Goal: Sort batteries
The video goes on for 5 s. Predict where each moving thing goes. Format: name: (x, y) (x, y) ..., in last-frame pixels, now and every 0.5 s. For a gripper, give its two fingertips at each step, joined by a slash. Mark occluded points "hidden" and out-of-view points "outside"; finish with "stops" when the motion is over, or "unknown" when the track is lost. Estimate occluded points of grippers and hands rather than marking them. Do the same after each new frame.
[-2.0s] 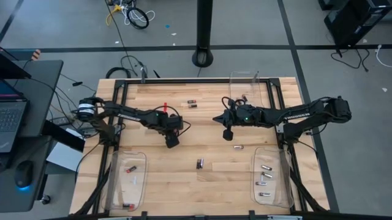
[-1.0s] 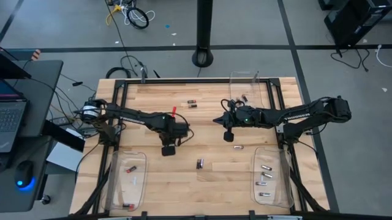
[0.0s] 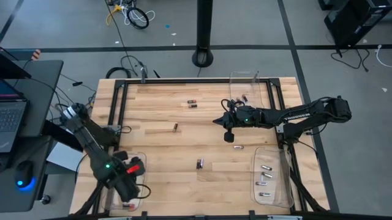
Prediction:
robot's left gripper: (130, 176)/(131, 178) (131, 176)/(131, 177) (132, 178)/(132, 180) (132, 181)/(133, 184) (131, 177)/(133, 182) (143, 174)/(143, 174) (167, 153)/(167, 153) (183, 140)/(183, 140) (187, 127)/(187, 127) (194, 127)/(194, 127) (193, 124)/(193, 124)
robot's right gripper: (213, 122)/(213, 122) (212, 122)/(212, 122) (212, 122)/(212, 122) (212, 122)/(212, 121) (212, 122)/(212, 122) (212, 122)/(212, 122) (212, 122)/(212, 122) (212, 122)/(212, 122) (212, 120)/(212, 120) (212, 118)/(212, 118) (204, 116)/(204, 116)

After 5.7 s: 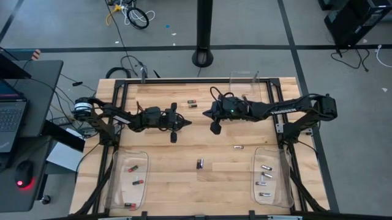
robot's right gripper: (203, 114)/(203, 114) (206, 105)/(206, 105) (209, 104)/(209, 103) (208, 101)/(209, 101) (208, 106)/(208, 105) (211, 111)/(211, 111) (214, 112)/(214, 112) (216, 118)/(216, 118) (215, 118)/(215, 118) (213, 122)/(213, 122) (211, 125)/(211, 125)

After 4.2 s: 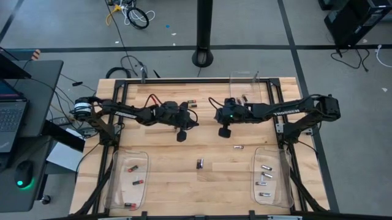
black and copper battery: (193, 106) (193, 106) (193, 106) (193, 106) (193, 106) (193, 106) (193, 106) (194, 108) (195, 109) (199, 111) (203, 114)
robot's left gripper: (199, 125)/(199, 125) (195, 123)/(195, 124) (188, 120)/(188, 122) (190, 112)/(191, 116) (191, 107)/(192, 112) (190, 103)/(192, 109) (189, 104)/(191, 110) (191, 107)/(192, 112) (192, 112)/(192, 113) (195, 110)/(195, 112) (203, 116)/(203, 118)
robot's right gripper: (215, 119)/(215, 118) (211, 123)/(211, 123) (211, 126)/(211, 126) (212, 125)/(212, 125) stops

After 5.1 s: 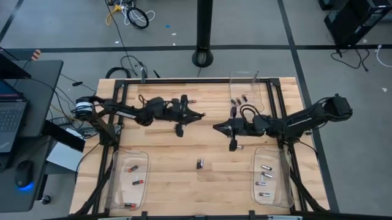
robot's right gripper: (213, 127)/(213, 126) (206, 125)/(207, 119) (200, 125)/(200, 117) (199, 122)/(199, 120) (199, 118)/(200, 115) (202, 102)/(204, 100) (234, 86)/(235, 85) (237, 94)/(238, 93) (241, 98)/(242, 97) (245, 100)/(247, 99) (245, 99)/(248, 98)

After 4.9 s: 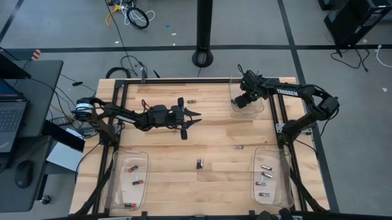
robot's left gripper: (201, 114)/(202, 119) (201, 117)/(201, 120) (201, 124)/(201, 124) (194, 124)/(194, 124) (191, 125)/(191, 125) stops
robot's right gripper: (245, 99)/(248, 98) (250, 93)/(251, 93) (241, 112)/(241, 111) (222, 149)/(222, 148) (205, 167)/(206, 159) (199, 174)/(202, 158) (200, 171)/(203, 155) (200, 171)/(203, 155) (201, 172)/(203, 157) (201, 170)/(202, 160) (206, 171)/(207, 162)

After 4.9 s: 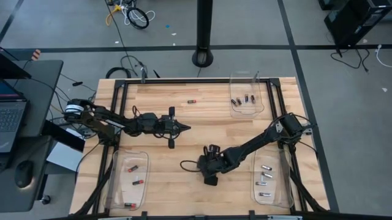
robot's right gripper: (204, 171)/(205, 162) (223, 173)/(225, 162) (249, 185)/(252, 175) (263, 177)/(268, 168) (264, 180)/(269, 172) (265, 179)/(269, 171) (265, 182)/(271, 173) (271, 178)/(273, 175) (246, 163)/(246, 163) (215, 146)/(215, 146) (208, 137)/(208, 136)

